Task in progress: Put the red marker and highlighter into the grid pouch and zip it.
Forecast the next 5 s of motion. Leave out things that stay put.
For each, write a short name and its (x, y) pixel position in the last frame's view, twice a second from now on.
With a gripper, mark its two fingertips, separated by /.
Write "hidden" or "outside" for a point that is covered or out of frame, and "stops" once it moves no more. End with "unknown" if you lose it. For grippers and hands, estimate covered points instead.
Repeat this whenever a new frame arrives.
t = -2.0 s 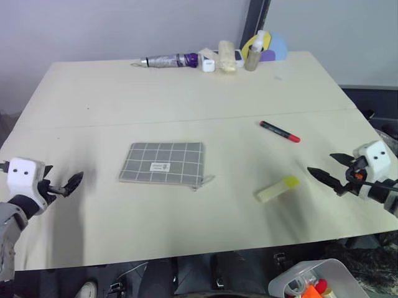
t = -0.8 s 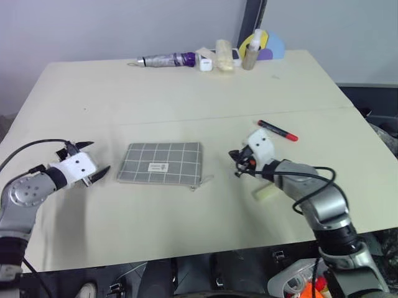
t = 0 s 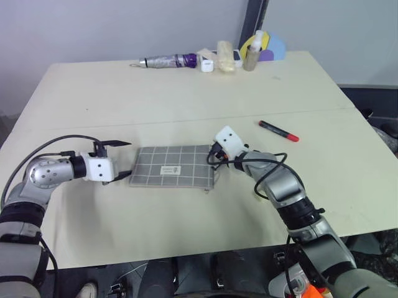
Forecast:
gray grid pouch: (173, 166) (177, 174) (170, 175) (169, 177) (173, 176) (165, 177) (176, 163) (187, 149) (197, 137) (206, 145) (211, 142)
left gripper: (134, 171)/(132, 144) (143, 187)/(147, 156) (134, 192)/(138, 162) (129, 202)/(129, 172) (141, 200)/(144, 172) (152, 181)/(155, 176) (163, 168)/(166, 166) (173, 155)/(177, 155) (182, 145)/(185, 147) (190, 144)/(193, 146) (195, 142)/(198, 143)
right gripper: (209, 151)/(211, 148) (202, 148)/(205, 145) (205, 153)/(208, 150) (225, 165)/(228, 162) (207, 169)/(210, 166) (201, 167)/(203, 164) (211, 153)/(216, 149) (221, 140)/(228, 134) (233, 125)/(236, 124) (197, 152)/(200, 150) (190, 155)/(192, 153)

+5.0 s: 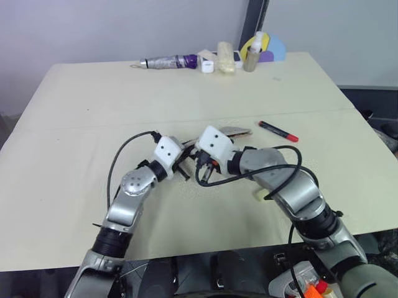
gray grid pouch: (211, 142) (205, 141) (199, 140) (197, 139) (203, 144) (206, 144) (210, 144) (210, 145) (215, 156) (213, 161) (221, 156)
yellow highlighter: (277, 189) (278, 189) (279, 189) (279, 189) (280, 190) (269, 166) (257, 155) (257, 156) (252, 168) (248, 170) (244, 161)
left gripper: (195, 142)/(198, 143) (189, 142)/(192, 144) (182, 143)/(185, 145) (178, 144)/(182, 147) (184, 152)/(187, 155) (187, 152)/(190, 156) (190, 152)/(193, 155) (190, 154)/(193, 157) (198, 165)/(200, 161) (203, 174)/(205, 169) (203, 165)/(204, 161)
right gripper: (190, 155)/(192, 153) (223, 169)/(227, 161) (255, 183)/(262, 168) (281, 196)/(287, 175) (281, 196)/(283, 183) (266, 172)/(271, 161) (256, 163)/(262, 151) (256, 163)/(262, 153) (256, 176)/(261, 166) (238, 184)/(247, 163) (262, 173)/(275, 150)

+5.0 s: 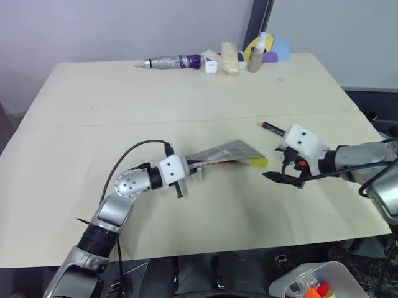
gray grid pouch: (221, 156) (221, 155) (221, 154) (221, 154) (221, 153) (212, 143) (203, 133) (200, 131) (204, 133) (211, 137) (216, 141)
yellow highlighter: (244, 161) (242, 158) (238, 156) (237, 155) (231, 153) (216, 144) (200, 134) (197, 134) (201, 135) (208, 137) (213, 140)
red and black marker: (282, 133) (282, 133) (282, 133) (282, 133) (282, 133) (282, 133) (282, 133) (282, 133) (280, 130) (270, 135) (260, 146)
left gripper: (203, 165)/(204, 161) (202, 163)/(203, 159) (203, 161)/(203, 158) (203, 161)/(203, 158) (203, 161)/(203, 158) (195, 150)/(196, 150) (187, 139)/(189, 141) (186, 140)/(188, 142) (188, 144)/(190, 146) (192, 144)/(194, 147) (195, 146)/(198, 149)
right gripper: (262, 173)/(275, 150) (271, 158)/(273, 155) (238, 160)/(240, 156) (269, 151)/(271, 148) (249, 157)/(249, 153) (259, 147)/(267, 139) (269, 138)/(284, 125) (281, 137)/(293, 126) (283, 141)/(293, 130) (277, 147)/(286, 139) (273, 156)/(279, 148)

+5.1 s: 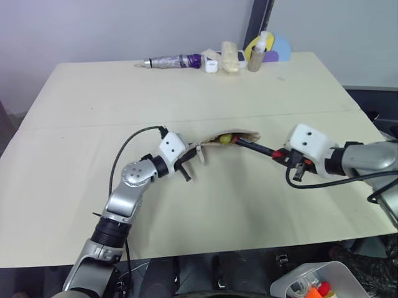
gray grid pouch: (217, 142) (220, 145) (223, 148) (225, 142) (235, 124) (232, 126) (228, 136) (226, 131) (229, 127) (227, 124) (223, 136)
red and black marker: (258, 148) (247, 153) (232, 155) (235, 147) hidden hidden (232, 131) (228, 129) hidden hidden hidden
left gripper: (196, 146)/(199, 149) (203, 152)/(205, 152) (208, 157)/(209, 155) (205, 147)/(208, 150) (218, 129)/(223, 132) (216, 131)/(219, 134) (205, 142)/(208, 145) (206, 139)/(210, 142) (211, 134)/(214, 137) (209, 132)/(213, 135) (203, 139)/(206, 141)
right gripper: (272, 158)/(278, 150) (256, 159)/(260, 153) (236, 157)/(240, 148) (239, 150)/(250, 125) (221, 145)/(234, 128) (230, 133)/(233, 130) (268, 112)/(271, 108) (232, 142)/(241, 131) (209, 151)/(223, 140) (216, 145)/(219, 142) (285, 110)/(288, 107)

